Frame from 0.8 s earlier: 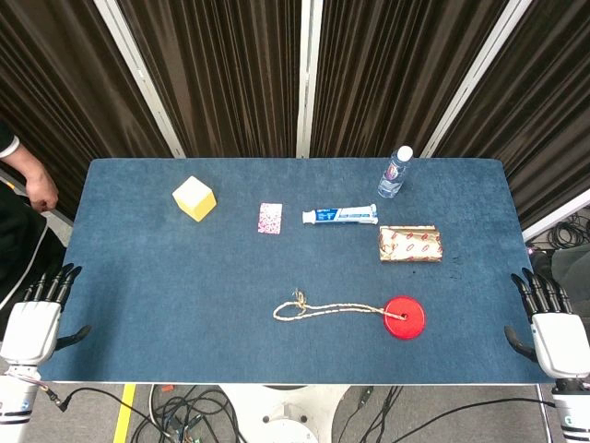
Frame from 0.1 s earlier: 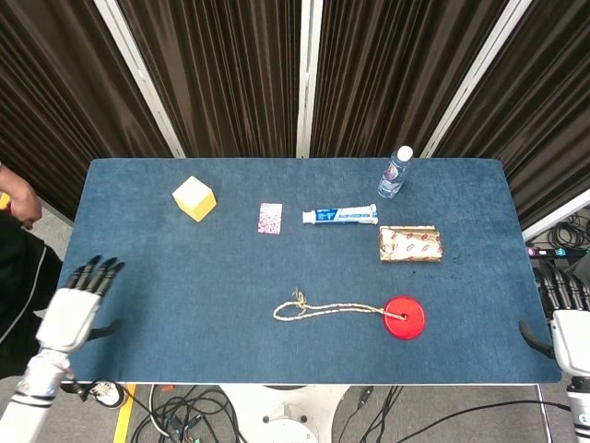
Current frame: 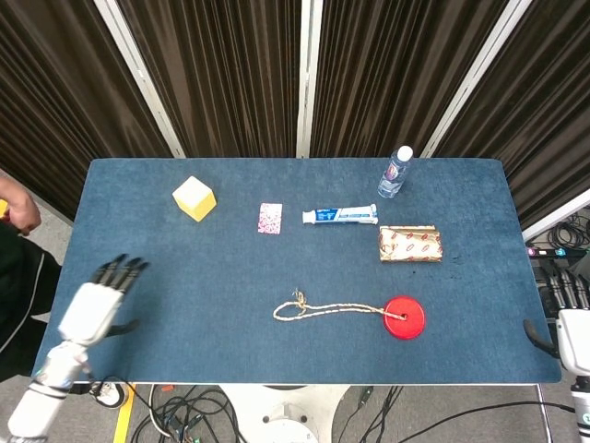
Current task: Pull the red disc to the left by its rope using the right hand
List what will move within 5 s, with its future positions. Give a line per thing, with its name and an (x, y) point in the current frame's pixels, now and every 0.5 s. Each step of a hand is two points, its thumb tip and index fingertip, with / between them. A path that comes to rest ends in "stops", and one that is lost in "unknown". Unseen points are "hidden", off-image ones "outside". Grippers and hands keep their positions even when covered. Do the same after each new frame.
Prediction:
red disc: (404, 317) (404, 317) (404, 317) (404, 317) (404, 317) (404, 317) (404, 317) (404, 317) (401, 317) (355, 312) (255, 298)
beige knotted rope: (328, 309) (328, 309) (328, 309) (328, 309) (328, 309) (328, 309) (329, 309) (330, 308) (326, 306) (276, 296) (174, 270)
left robot hand: (138, 322)/(147, 263) (219, 332)/(251, 286) (264, 329)/(304, 288) (278, 323)/(315, 282) (281, 319)/(316, 283) (279, 316)/(306, 290) (278, 314)/(294, 300) (279, 313)/(293, 302) (271, 305)/(281, 296) (214, 290)/(221, 279) (111, 257)/(115, 245)
right robot hand: (526, 320)/(541, 268) outside outside outside outside outside outside outside outside outside (553, 317)/(575, 267)
human hand: (23, 233)/(31, 230) (19, 233)/(28, 231) (29, 217)/(39, 215) (36, 216)/(46, 215) (30, 235)/(42, 235) (27, 245)/(39, 243) (35, 231)/(45, 230) (39, 227)/(49, 227) (33, 245)/(44, 244) (30, 244)/(41, 244) (33, 224)/(44, 224)

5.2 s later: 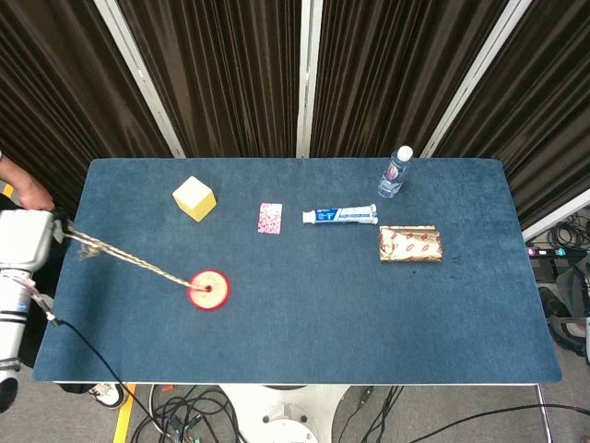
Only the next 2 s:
red disc: (208, 290) (164, 279) stops
beige knotted rope: (127, 258) (94, 252) (143, 259) (173, 258) (171, 258)
left robot hand: (65, 239)/(67, 227) (40, 232)/(36, 218) (123, 250)/(127, 229) (141, 275)/(151, 231) (117, 282)/(128, 220)
human hand: (35, 214)/(46, 213) (28, 230)/(44, 234) (22, 239)/(34, 238) (31, 232)/(42, 232) (38, 220)/(47, 221)

